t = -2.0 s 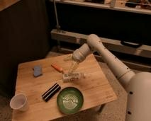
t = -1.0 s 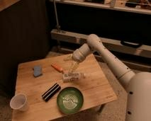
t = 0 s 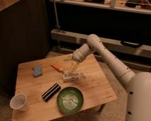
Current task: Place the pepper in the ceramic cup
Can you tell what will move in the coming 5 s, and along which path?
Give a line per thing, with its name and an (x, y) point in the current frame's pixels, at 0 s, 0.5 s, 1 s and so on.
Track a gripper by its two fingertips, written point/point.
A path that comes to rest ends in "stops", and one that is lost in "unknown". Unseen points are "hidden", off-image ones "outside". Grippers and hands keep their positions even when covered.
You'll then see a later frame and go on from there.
orange toy pepper: (58, 68) (58, 68) (58, 68) (58, 68) (58, 68) (58, 68) (58, 68) (58, 69) (57, 70) (56, 72) (54, 69)
robot's right gripper: (65, 63)/(69, 75) (66, 61)/(66, 75) (64, 59)/(63, 72) (61, 59)/(60, 71) (62, 61)/(60, 72) (60, 63)/(58, 73) (60, 65)/(57, 75) (59, 65)/(56, 75) (59, 69)/(57, 75) (58, 71)/(57, 74) (57, 69)/(56, 72)

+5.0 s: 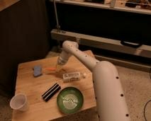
orange toy pepper: (54, 69) (48, 66) (39, 72) (32, 77) (27, 81) (26, 83) (29, 81) (25, 83) (22, 86) (14, 91) (16, 92)
robot's right gripper: (57, 69)/(56, 72) (50, 66)/(51, 70) (39, 73)/(42, 77) (34, 78)/(37, 82) (29, 83)/(33, 87) (29, 83)/(33, 87) (32, 81)/(36, 84) (31, 82)/(34, 85) (25, 86)/(29, 90) (19, 89)/(24, 94) (20, 90)/(24, 95)

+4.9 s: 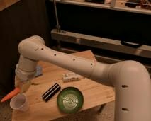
orange toy pepper: (16, 92) (18, 92) (18, 94) (17, 95) (16, 97) (21, 96) (23, 95) (23, 94) (21, 92) stops
robot's right gripper: (20, 90)/(24, 95) (22, 90)/(25, 95) (23, 91)/(25, 96) (20, 93)/(23, 98) (19, 95)/(22, 99) (23, 95)/(25, 99) (26, 94)/(28, 98) (26, 92)/(28, 96) (24, 91)/(26, 95) (22, 90)/(25, 94) (23, 90)/(25, 94)

